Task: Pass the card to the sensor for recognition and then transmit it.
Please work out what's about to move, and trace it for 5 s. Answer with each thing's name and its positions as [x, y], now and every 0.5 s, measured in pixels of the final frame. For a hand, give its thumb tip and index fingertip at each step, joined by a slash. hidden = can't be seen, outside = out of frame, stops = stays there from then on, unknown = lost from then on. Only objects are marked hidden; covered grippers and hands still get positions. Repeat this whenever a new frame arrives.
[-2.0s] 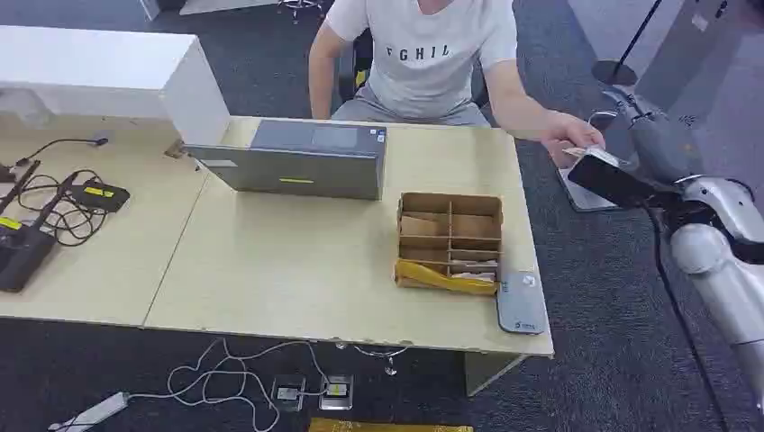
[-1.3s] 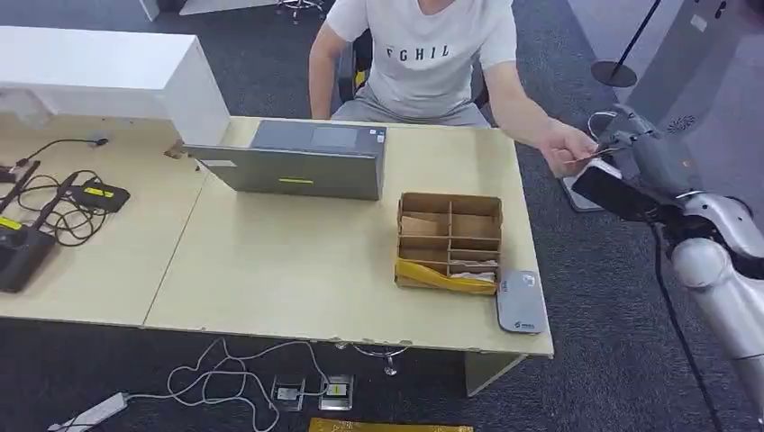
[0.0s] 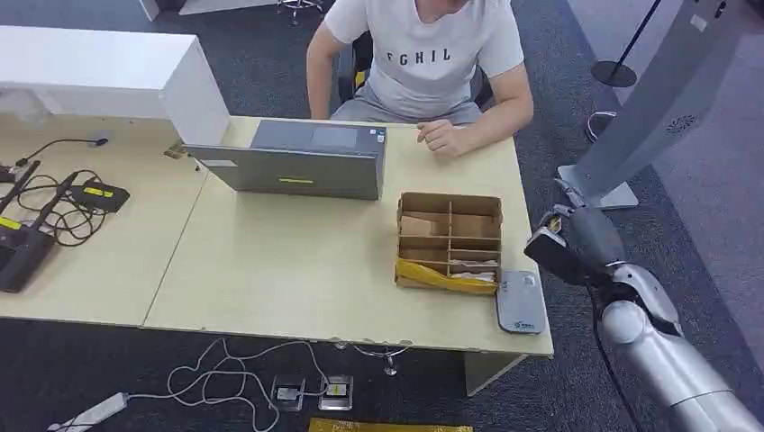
yellow patterned card: [554, 228] [550, 255] [542, 271] [539, 279] [540, 282] [537, 235] [545, 170] [534, 150] [513, 154] [507, 149] [489, 147]
robot hand: [552, 232]/[546, 217] [554, 257]/[549, 245] [548, 272]/[542, 261] [545, 280]/[539, 269] [546, 279]/[539, 268] [543, 229]/[536, 218] [551, 165]/[541, 156] [542, 143]/[531, 132] [523, 146]/[513, 134] [515, 159]/[510, 132] [531, 189]/[538, 143]
human hand: [420, 125]/[419, 140] [419, 126]/[418, 142] [418, 128]/[418, 142] [417, 129]/[416, 143] [417, 129]/[416, 143] [419, 129]/[417, 142] [447, 121]/[444, 138] [492, 132]/[485, 149] [502, 151]/[504, 160] [495, 143]/[507, 143] [480, 137]/[493, 138]

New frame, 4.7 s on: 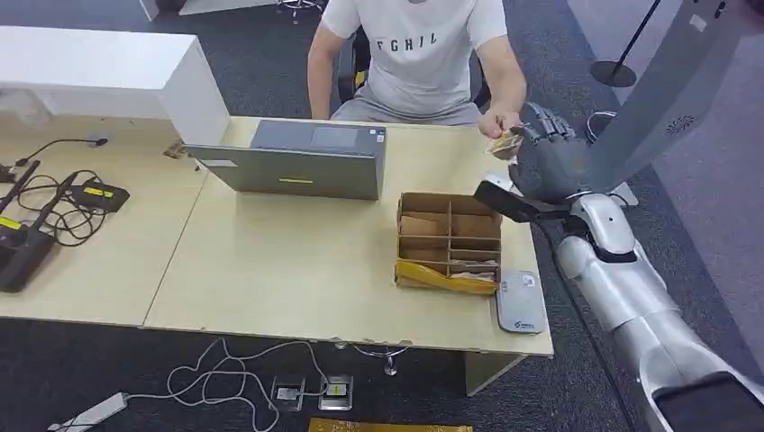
yellow patterned card: [506, 144] [477, 148] [447, 152] [435, 154] stops
robot hand: [514, 167]/[512, 129] [542, 203]/[555, 152] [569, 240]/[598, 176] [561, 260]/[589, 193] [529, 270]/[546, 207] [497, 279]/[503, 221] [492, 280]/[495, 222] [487, 280]/[488, 224] [482, 280]/[481, 226] [477, 280]/[472, 218] [473, 276]/[467, 217]
human hand: [494, 134]/[509, 131] [471, 139]/[483, 142] [447, 145]/[457, 152] [436, 148]/[443, 158] [434, 149]/[437, 160] [431, 150]/[431, 162] stops

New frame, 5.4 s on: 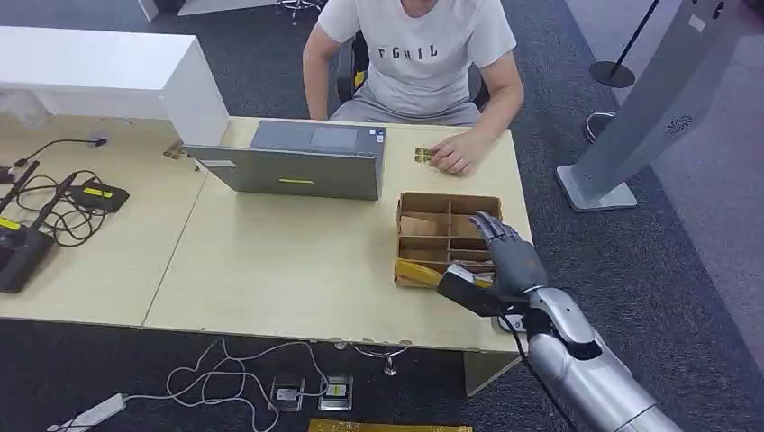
tan card: [474, 263] [474, 263] [474, 263] [474, 263] [474, 263] [474, 263] [474, 263] [474, 263] [473, 261] [488, 231] [543, 154]
robot hand: [472, 273]/[470, 217] [475, 272]/[474, 215] [479, 275]/[480, 221] [480, 277]/[479, 222] [477, 277]/[476, 225] [474, 278]/[473, 228] [474, 273]/[475, 249] [474, 267]/[472, 257] [474, 264]/[472, 253] [496, 228]/[494, 215] [565, 141]/[560, 129]
human hand: [431, 150]/[431, 162] [431, 150]/[431, 162] [430, 150]/[430, 162] [430, 150]/[430, 162] [430, 150]/[430, 162] [431, 150]/[431, 162] [431, 150]/[431, 162] [431, 150]/[431, 164] [431, 150]/[431, 162] [430, 150]/[430, 162] [450, 153]/[457, 162]

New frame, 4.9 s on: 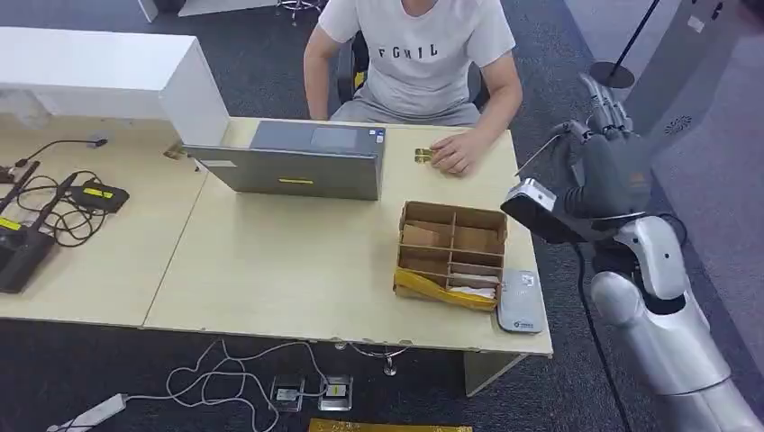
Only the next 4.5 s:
tan card: [538, 155] [555, 153] [545, 152] [531, 133] [529, 147] [485, 139] [454, 147] [436, 150] [426, 150] [430, 152]
robot hand: [560, 143]/[554, 131] [579, 138]/[576, 126] [567, 140]/[559, 130] [549, 125]/[547, 112] [544, 144]/[548, 123] [544, 174]/[543, 106] [576, 148]/[606, 73] [690, 155]/[739, 78] outside outside
human hand: [431, 148]/[432, 161] [514, 165]/[536, 164] [534, 151]/[553, 155] [519, 145]/[536, 151] [513, 151]/[529, 159] [488, 137]/[487, 148] [459, 138]/[458, 152] [441, 144]/[445, 156] [429, 146]/[433, 158] [436, 141]/[438, 152]

